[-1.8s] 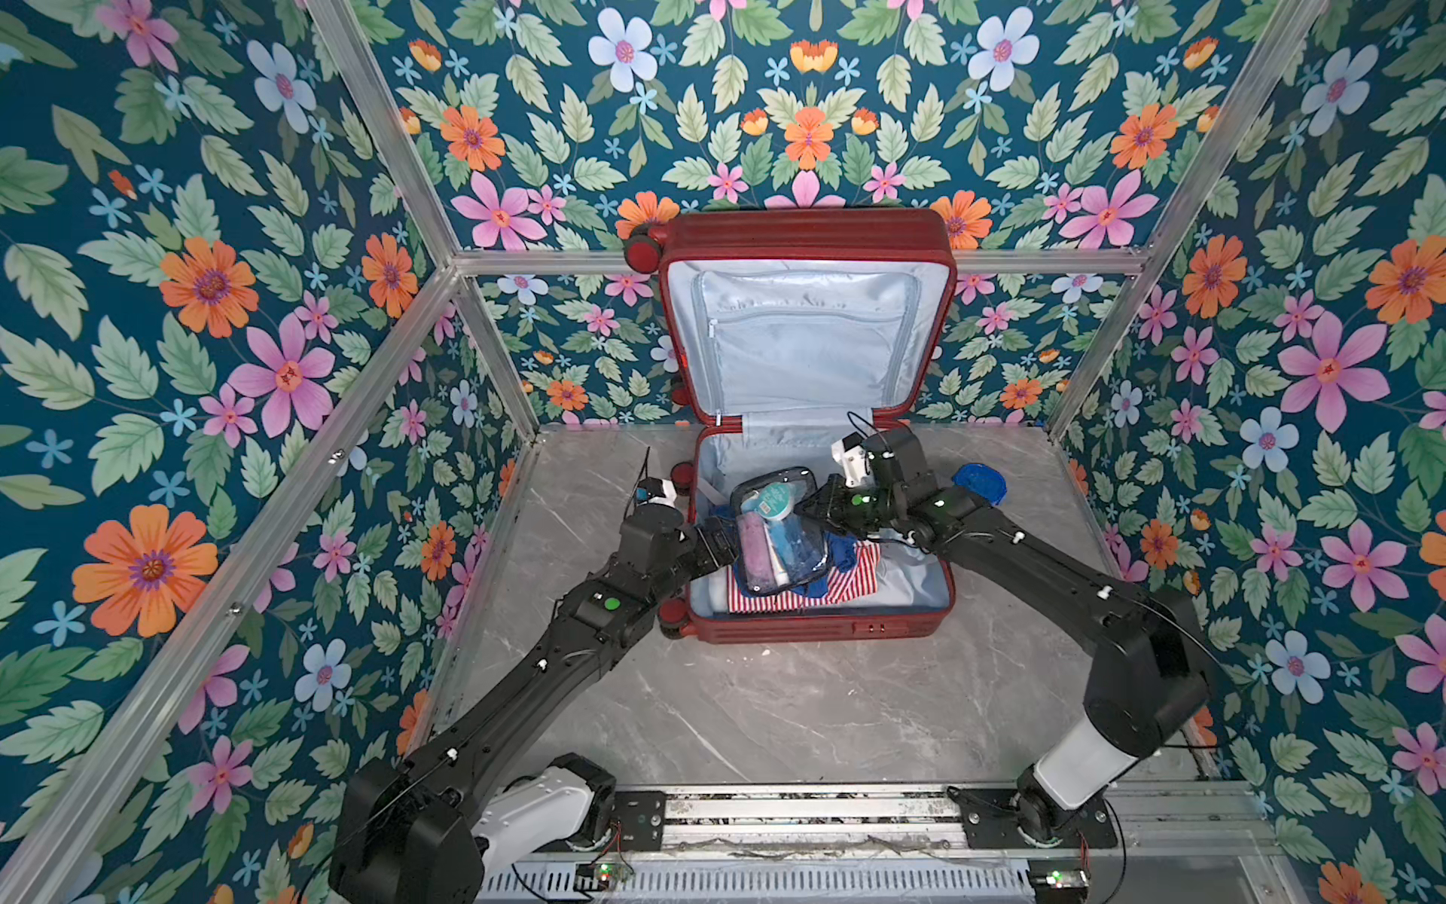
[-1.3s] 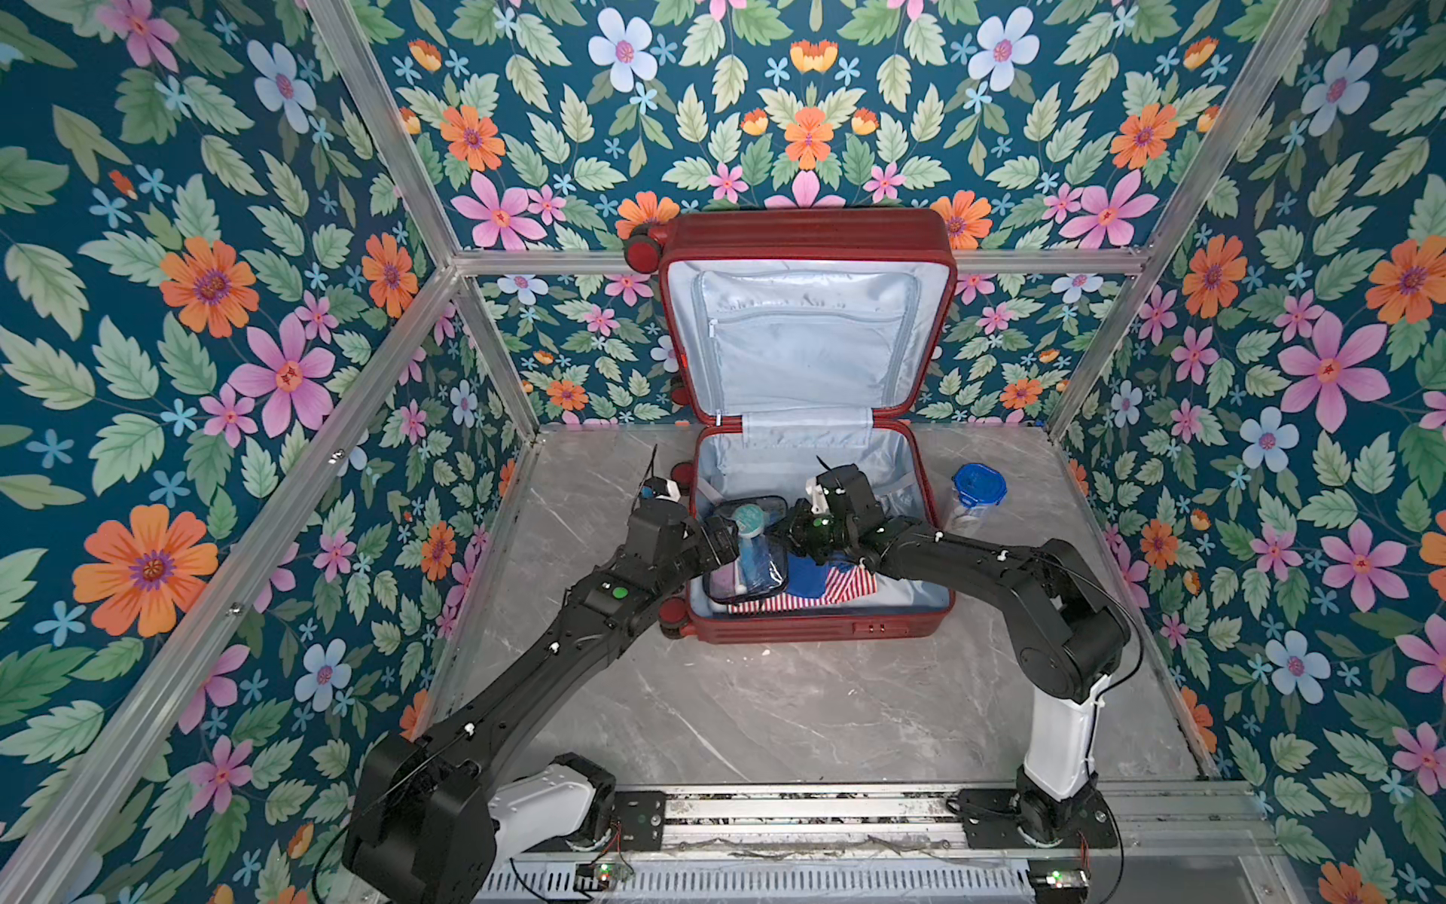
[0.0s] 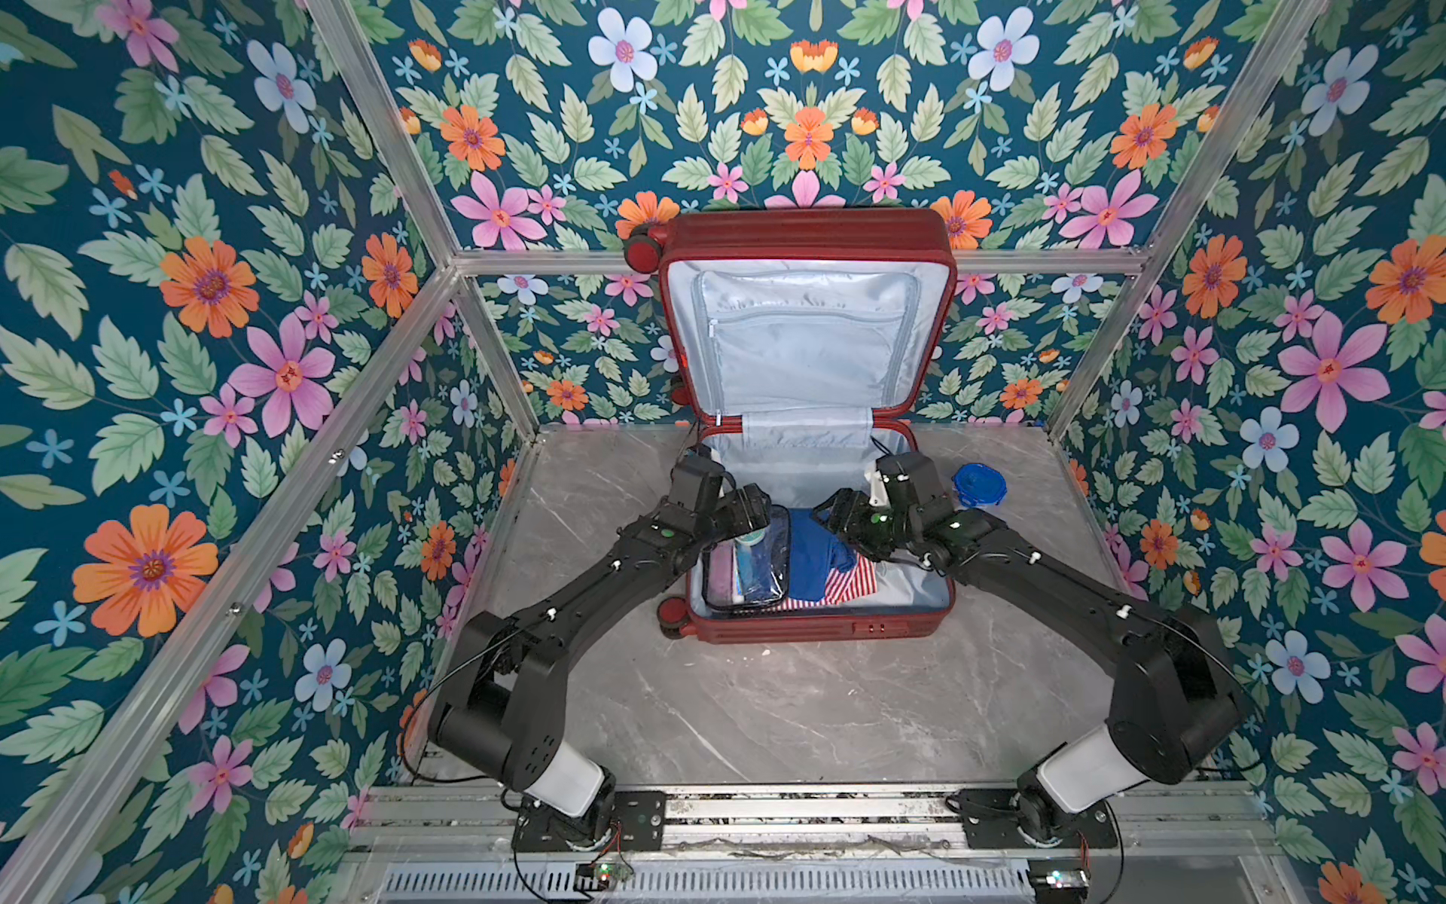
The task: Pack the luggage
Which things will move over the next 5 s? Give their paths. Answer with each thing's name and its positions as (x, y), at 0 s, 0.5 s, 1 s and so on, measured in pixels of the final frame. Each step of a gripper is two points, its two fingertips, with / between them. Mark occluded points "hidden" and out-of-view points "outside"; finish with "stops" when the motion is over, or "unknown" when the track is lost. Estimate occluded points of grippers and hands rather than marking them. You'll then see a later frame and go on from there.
clear container with blue lid: (972, 497) (972, 497) (972, 497) (972, 497) (972, 497) (972, 497) (972, 498) (975, 500) (981, 488) (968, 481) (936, 513)
robot's left gripper: (730, 515)/(770, 500) (702, 497)/(754, 486) (690, 537)/(743, 528) (717, 555)/(772, 551) (718, 560)/(773, 556) (719, 567)/(772, 560) (720, 569)/(772, 562) (718, 569)/(770, 561) (721, 560)/(774, 552) (737, 537)/(791, 533) (737, 540)/(790, 536)
robot's right gripper: (813, 513)/(839, 532) (925, 490)/(961, 513) (970, 493)/(1019, 524) (971, 494)/(1022, 522) (966, 472)/(1015, 499) (963, 469)/(1013, 495) (954, 473)/(1003, 497) (953, 484)/(996, 505) (972, 474)/(1016, 494) (927, 462)/(975, 475) (878, 527)/(922, 537)

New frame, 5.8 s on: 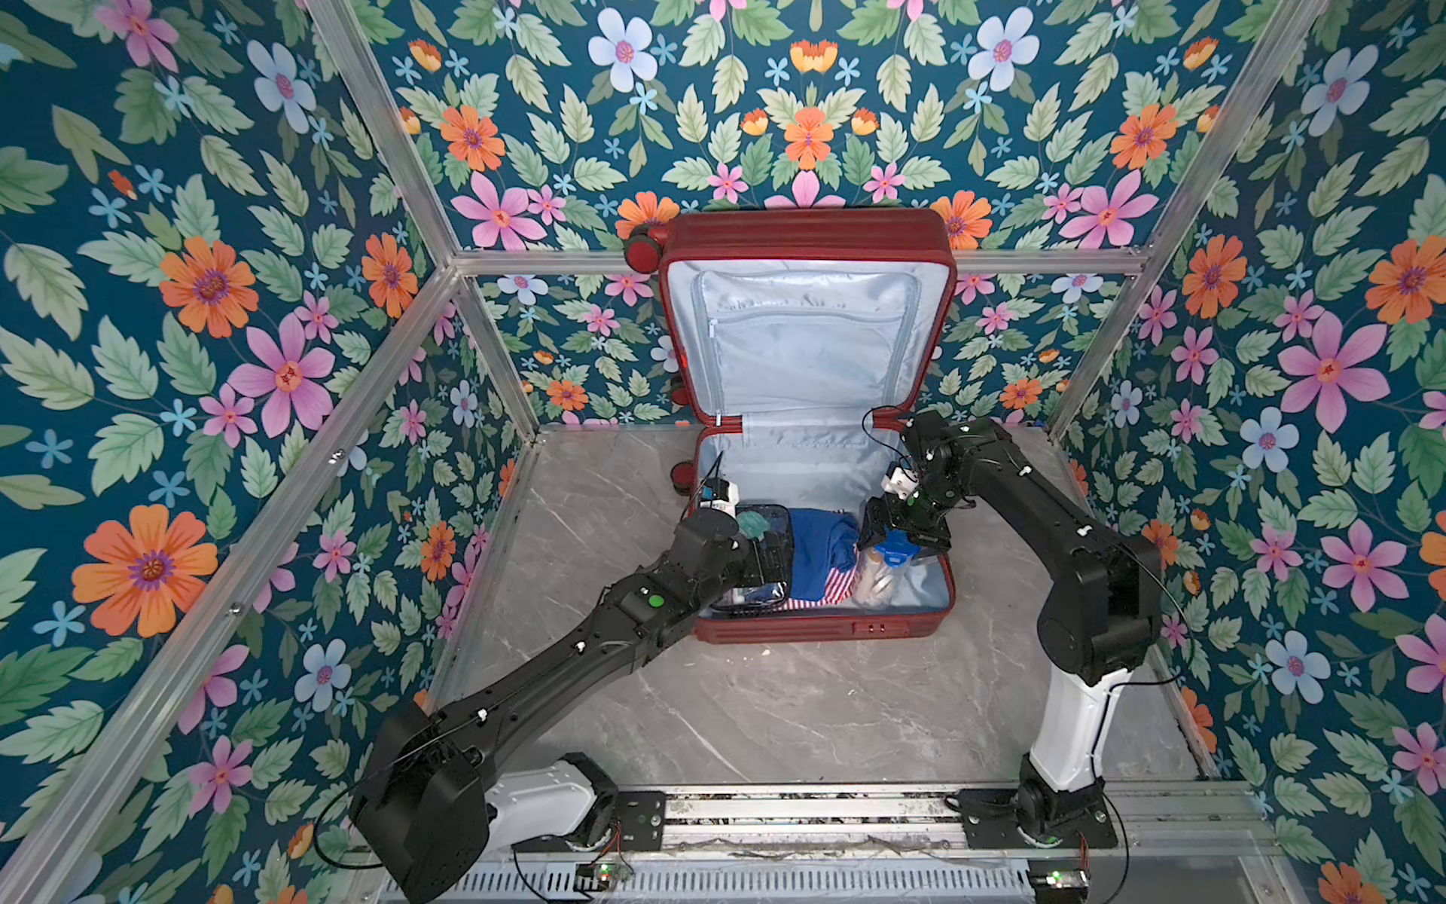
red hard-shell suitcase: (809, 423) (809, 423) (809, 423) (809, 423) (809, 423) (809, 423) (809, 423) (809, 424) (809, 437) (809, 475) (811, 504)
robot's left gripper: (737, 545)/(790, 541) (735, 544)/(788, 539) (704, 496)/(756, 484) (664, 370)/(718, 358) (631, 301)/(668, 282) (641, 270)/(659, 245) (648, 264)/(664, 239) (665, 266)/(681, 243) (665, 298)/(684, 275) (673, 394)/(700, 375) (676, 528)/(706, 506)
robot's right gripper: (862, 546)/(905, 556) (850, 507)/(898, 518) (875, 470)/(925, 480) (919, 363)/(967, 379) (930, 290)/(978, 303) (937, 225)/(986, 240) (940, 226)/(970, 250) (933, 237)/(956, 262) (941, 265)/(965, 290) (948, 365)/(973, 386) (932, 500)/(960, 515)

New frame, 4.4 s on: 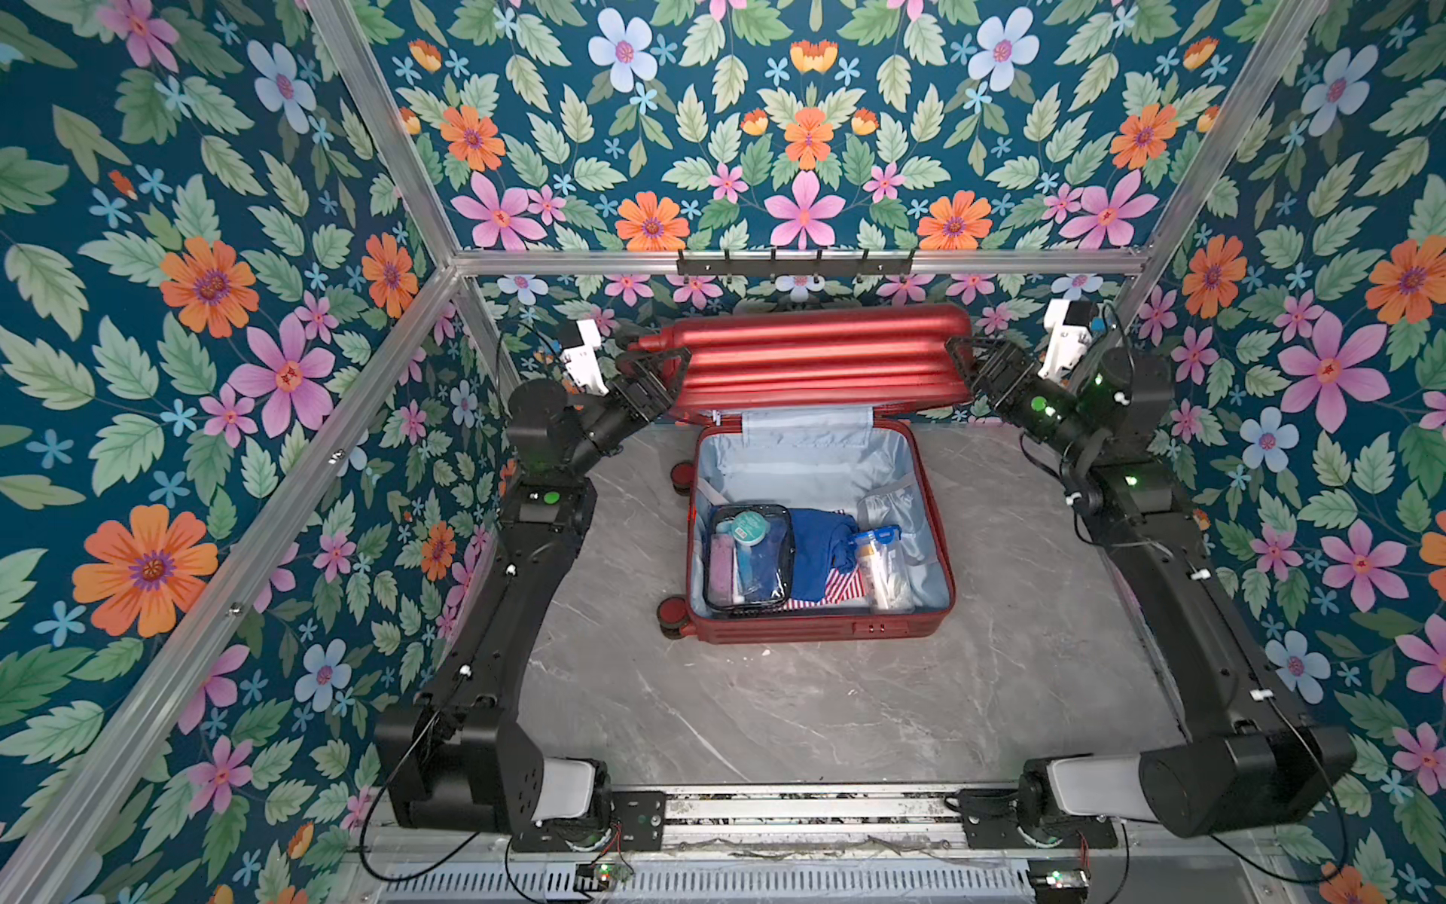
red hard-shell suitcase: (809, 468) (811, 502) (811, 511) (811, 511) (811, 511) (811, 511) (811, 508) (810, 499) (806, 480) stops
robot's left gripper: (670, 373)/(694, 353) (675, 502)/(705, 482) (683, 580)/(713, 556) (647, 586)/(686, 561) (594, 574)/(619, 549) (648, 582)/(665, 570) (680, 593)/(695, 585) (726, 630)/(742, 623) (793, 635)/(811, 630) (761, 658)/(790, 653) (641, 543)/(682, 523)
robot's right gripper: (949, 341)/(973, 363) (934, 474)/(961, 489) (927, 549)/(954, 567) (945, 579)/(982, 598) (935, 642)/(967, 661) (912, 643)/(938, 666) (912, 622)/(940, 649) (924, 572)/(949, 602) (930, 516)/(951, 546) (937, 500)/(963, 532) (942, 530)/(973, 558)

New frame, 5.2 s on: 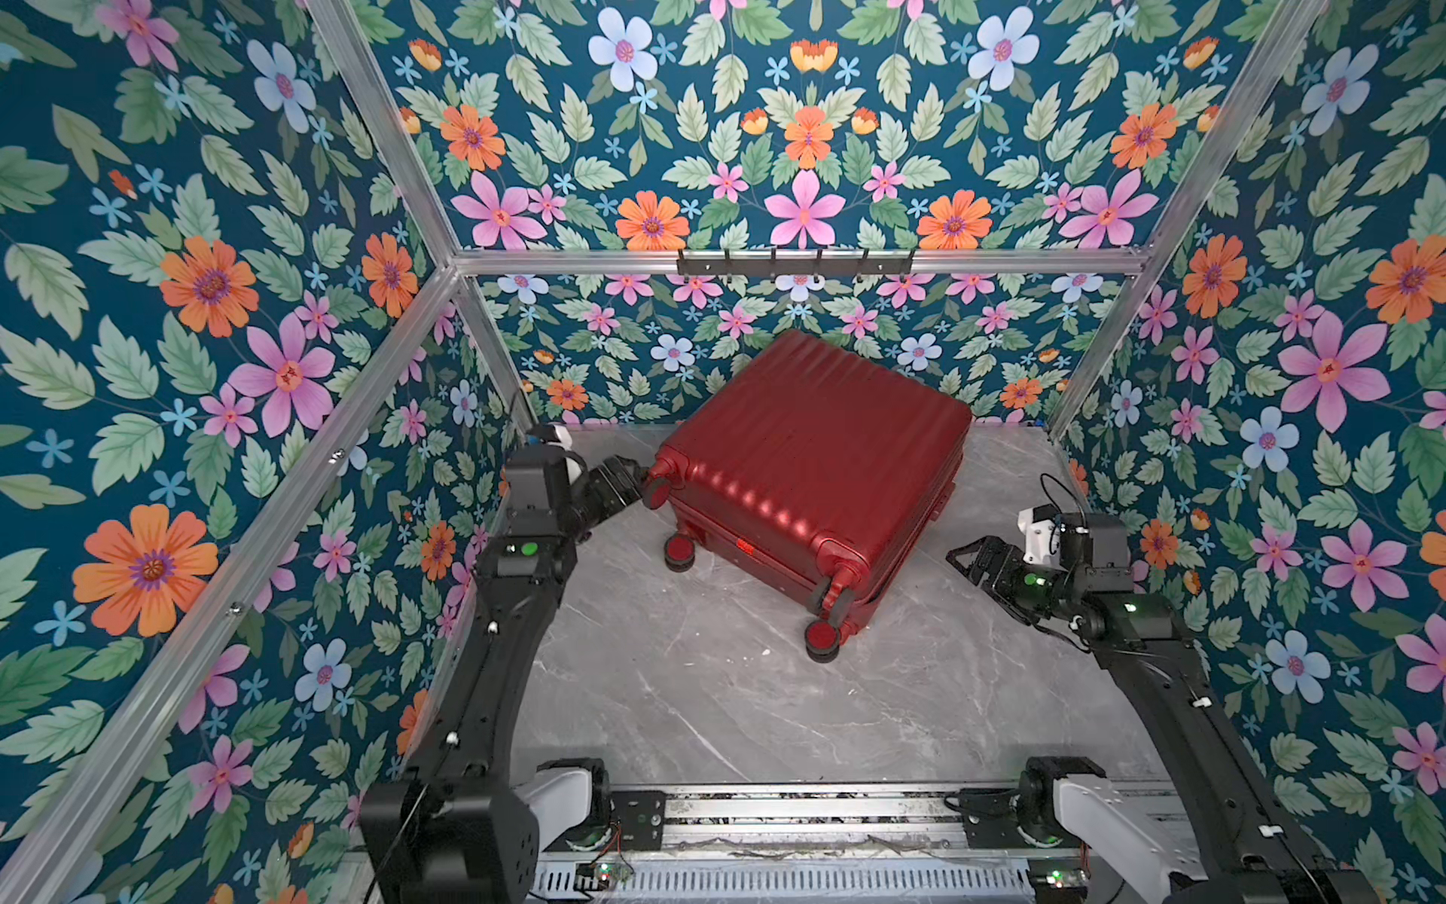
robot's left gripper: (601, 489)/(640, 465) (620, 460)/(646, 441) (669, 468)/(694, 456) (693, 516)/(719, 505) (689, 529)/(715, 516) (656, 542)/(688, 526) (623, 538)/(666, 526) (587, 506)/(646, 497) (643, 561)/(677, 556) (691, 602)/(718, 604) (712, 604)/(736, 610)
robot's right gripper: (949, 556)/(981, 583) (950, 516)/(974, 546) (949, 499)/(968, 528) (924, 472)/(944, 498) (907, 445)/(927, 471) (968, 451)/(988, 485) (977, 494)/(1006, 526) (993, 525)/(1040, 552) (974, 528)/(1013, 550) (861, 551)/(906, 543) (767, 589)/(812, 574)

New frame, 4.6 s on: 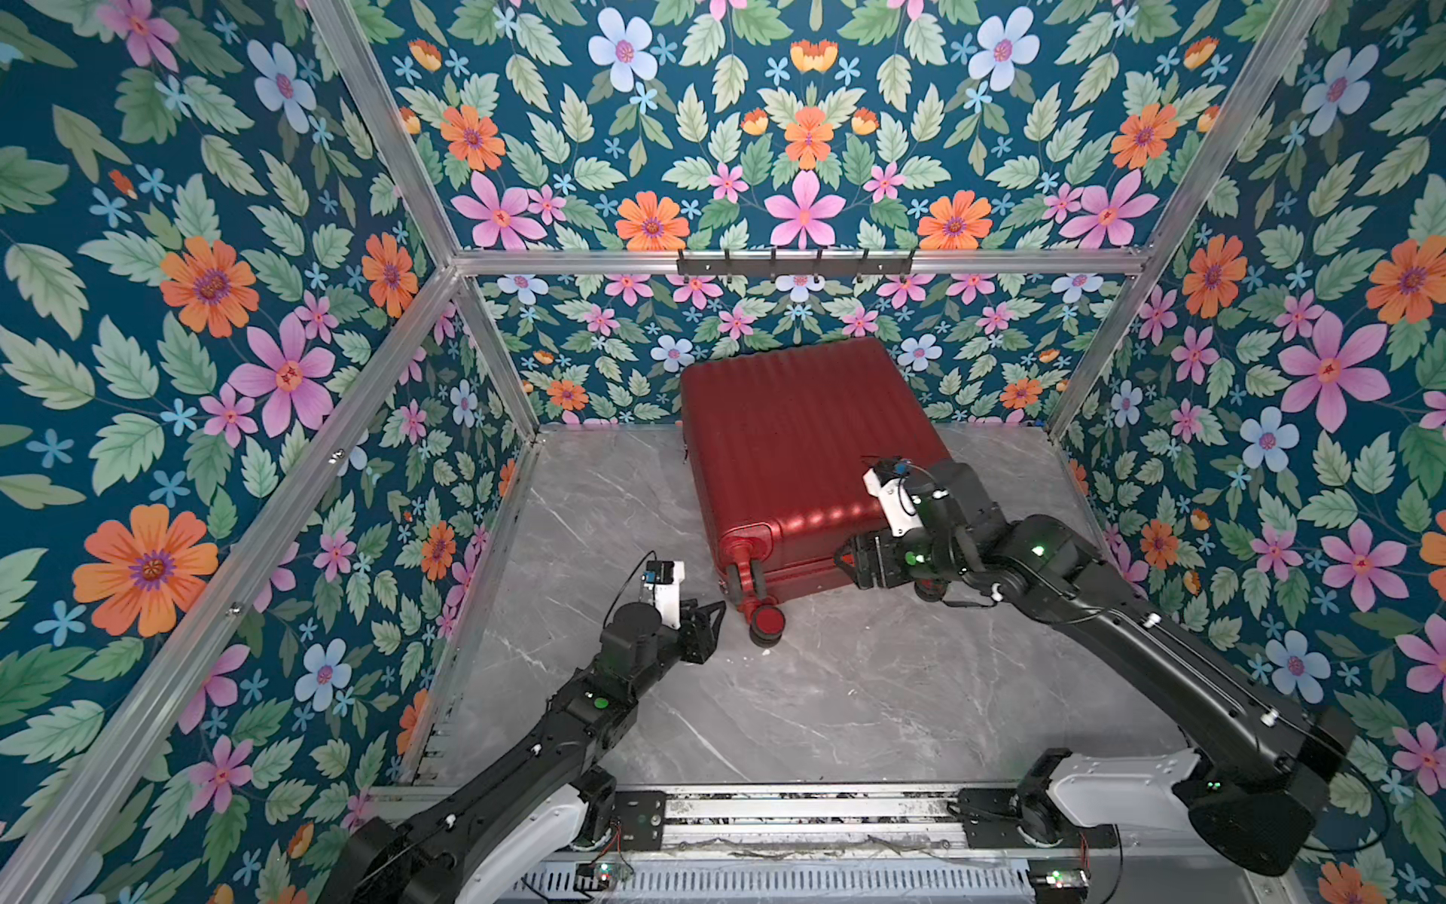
robot's left gripper: (700, 604)/(726, 607) (709, 605)/(733, 612) (711, 596)/(729, 601) (718, 591)/(729, 595) (723, 589)/(730, 592) (724, 584)/(725, 584) (710, 588)/(731, 595) (708, 584)/(727, 590) (704, 592)/(721, 597) (712, 588)/(727, 593) (729, 579)/(740, 584)
robot's right gripper: (835, 558)/(881, 546) (763, 590)/(809, 575) (744, 596)/(789, 585) (730, 593)/(774, 582) (733, 599)/(778, 589) (727, 596)/(773, 588) (731, 596)/(776, 589) (726, 588)/(771, 581) (711, 589)/(763, 577) (746, 587)/(770, 581) (749, 590)/(776, 583)

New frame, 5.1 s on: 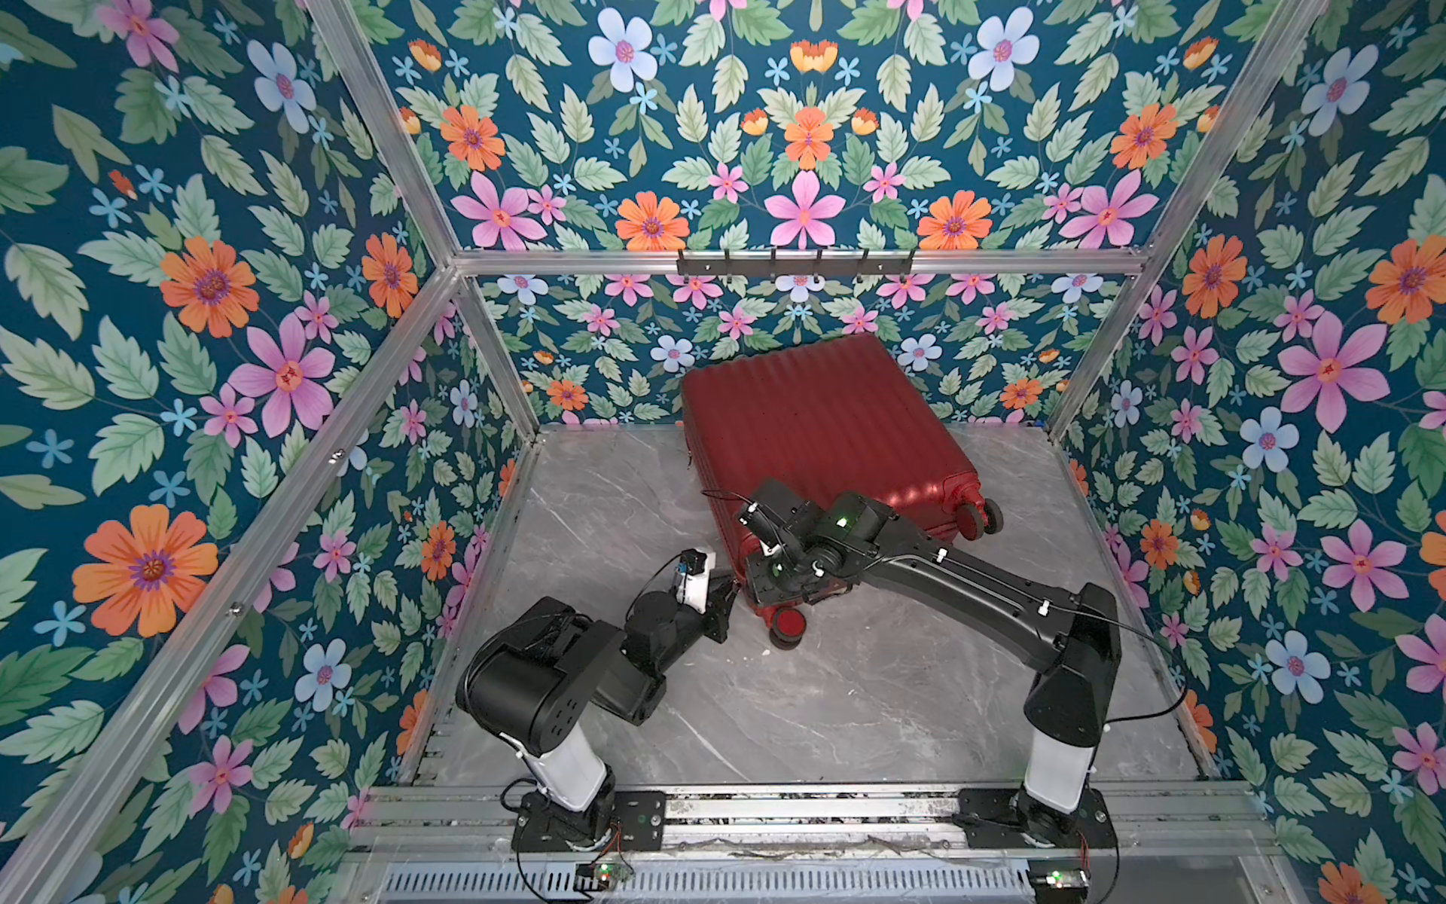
robot's left gripper: (732, 578)/(741, 583) (732, 619)/(747, 626) (749, 593)/(765, 604) (771, 599)/(783, 609) (770, 593)/(780, 602) (767, 589)/(768, 590) (765, 597)/(766, 597) (774, 605)/(775, 605) (781, 608)/(782, 609) stops
robot's right gripper: (750, 590)/(777, 584) (757, 590)/(784, 583) (783, 596)/(809, 589) (789, 597)/(815, 590) (788, 598)/(814, 591) (785, 596)/(811, 589) (782, 587)/(808, 581) (776, 590)/(802, 585) (775, 590)/(801, 585) (773, 575)/(822, 568) (906, 513)/(970, 517)

